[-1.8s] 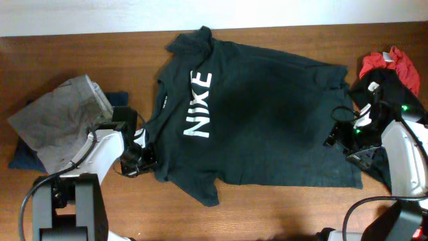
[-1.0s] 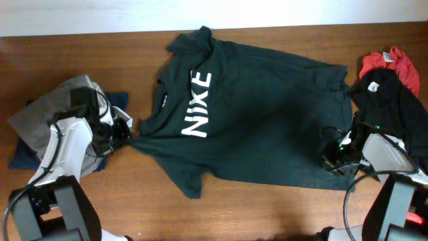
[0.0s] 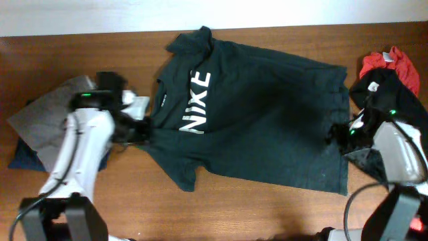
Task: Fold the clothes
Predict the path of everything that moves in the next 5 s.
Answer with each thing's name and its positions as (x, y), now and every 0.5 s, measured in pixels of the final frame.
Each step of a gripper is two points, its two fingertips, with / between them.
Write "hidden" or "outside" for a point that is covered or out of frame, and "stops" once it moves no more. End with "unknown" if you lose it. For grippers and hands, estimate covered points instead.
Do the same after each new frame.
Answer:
robot's left gripper: (147, 141)/(158, 141) (181, 166)/(199, 176) (181, 180)/(199, 187) (183, 202)/(183, 202) (182, 203)/(182, 203) (192, 161)/(192, 161) (181, 128)/(203, 138) (150, 106)/(168, 107) (159, 109)/(159, 109) (147, 109)/(147, 109) (138, 105)/(145, 104)
robot's right gripper: (325, 140)/(345, 154) (333, 119)/(359, 136) (333, 120)/(358, 138) (333, 121)/(358, 139) (333, 120)/(358, 138) (333, 120)/(358, 138) (335, 118)/(354, 130) (337, 122)/(342, 125) (333, 123)/(333, 123) (330, 130)/(330, 130) (336, 118)/(336, 119)

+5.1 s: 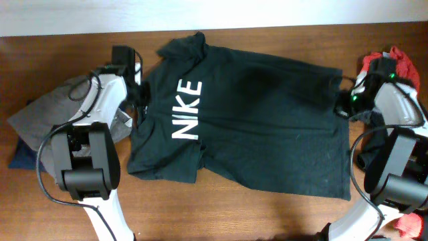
robot's left gripper: (135, 100)/(144, 98) (112, 89)/(129, 87) (154, 135)/(171, 136) (171, 166)/(188, 169) (177, 177)/(193, 183) (177, 185)/(177, 185) (165, 154)/(165, 154) (158, 131)/(158, 131) stops
robot's right gripper: (337, 111)/(339, 112) (352, 79)/(367, 85) (350, 92)/(373, 101) (341, 93)/(363, 104) (339, 94)/(361, 105) (339, 94)/(361, 105) (340, 95)/(364, 107) (331, 109)/(354, 121) (333, 158)/(352, 176) (340, 180)/(355, 201) (338, 189)/(346, 203)

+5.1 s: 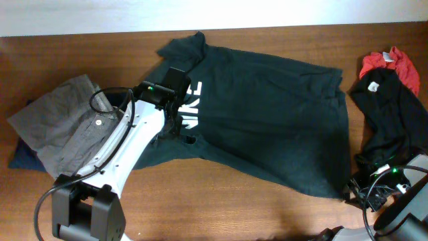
dark green Nike T-shirt: (241, 116) (241, 111) (240, 106) stops
robot's left gripper: (157, 131)/(157, 131) (155, 131)/(155, 131) (157, 106)/(157, 106) (156, 94)/(163, 97) (133, 104)/(160, 113) (163, 114)/(178, 122) (170, 110)/(171, 111) (166, 87)/(166, 87) (155, 80)/(170, 89) (135, 111)/(155, 114) (146, 117)/(157, 118)
robot's right gripper: (340, 193)/(345, 201) (347, 190)/(347, 190) (362, 162)/(362, 163) (357, 140)/(364, 152) (343, 148)/(354, 168) (338, 158)/(351, 178) stops

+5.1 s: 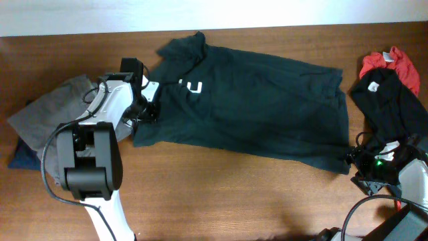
robot's left gripper: (149, 119)/(156, 120) (148, 121)/(148, 121) (144, 118)/(144, 118) (144, 117)/(144, 117) (141, 115)/(141, 115) (135, 103)/(153, 102) (138, 100)/(151, 99) (128, 83)/(163, 91) (131, 83)/(166, 91) (130, 91)/(166, 98) (125, 90)/(163, 99)
robot's right gripper: (339, 158)/(351, 178) (340, 158)/(352, 177) (341, 157)/(353, 175) (352, 168)/(352, 168) (361, 163)/(363, 165) (351, 149)/(370, 175) (360, 133)/(381, 157) (336, 122)/(361, 132) (334, 122)/(357, 133) (317, 140)/(340, 142) (316, 150)/(346, 147)

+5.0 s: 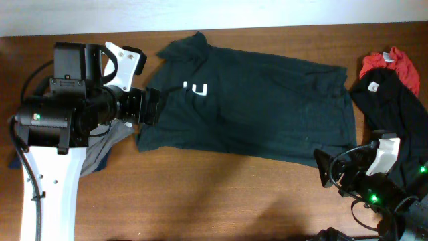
robot's left gripper: (125, 90)/(163, 99) (125, 91)/(163, 100) (125, 91)/(163, 100) (125, 91)/(163, 100) (125, 91)/(163, 100) (125, 91)/(163, 100) (125, 91)/(163, 100) (125, 92)/(163, 101) (120, 90)/(159, 98) (141, 67)/(174, 75) (162, 71)/(190, 80)
robot's right gripper: (316, 150)/(346, 147) (320, 150)/(353, 149) (321, 150)/(353, 149) (321, 150)/(353, 149) (321, 150)/(353, 149) (321, 150)/(353, 149) (321, 150)/(353, 149) (321, 150)/(353, 149) (324, 140)/(357, 134) (315, 116)/(336, 116) (292, 98)/(311, 107)

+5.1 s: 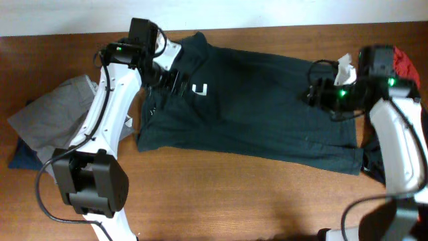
robot's left gripper: (159, 82)/(187, 90) (117, 103)/(141, 102) (115, 124)/(144, 122) (144, 152)/(169, 152) (150, 156)/(150, 156) (135, 151)/(156, 151) (145, 145)/(145, 145) (136, 127)/(136, 127) (136, 127)/(136, 127) stops
robot's right gripper: (300, 97)/(317, 104) (313, 94)/(341, 104) (321, 122)/(356, 136) (322, 139)/(351, 159) (323, 137)/(351, 156) (323, 136)/(351, 156) (324, 135)/(351, 154) (324, 145)/(352, 165) (341, 171)/(358, 193) (340, 172)/(344, 180) (347, 185)/(347, 186)

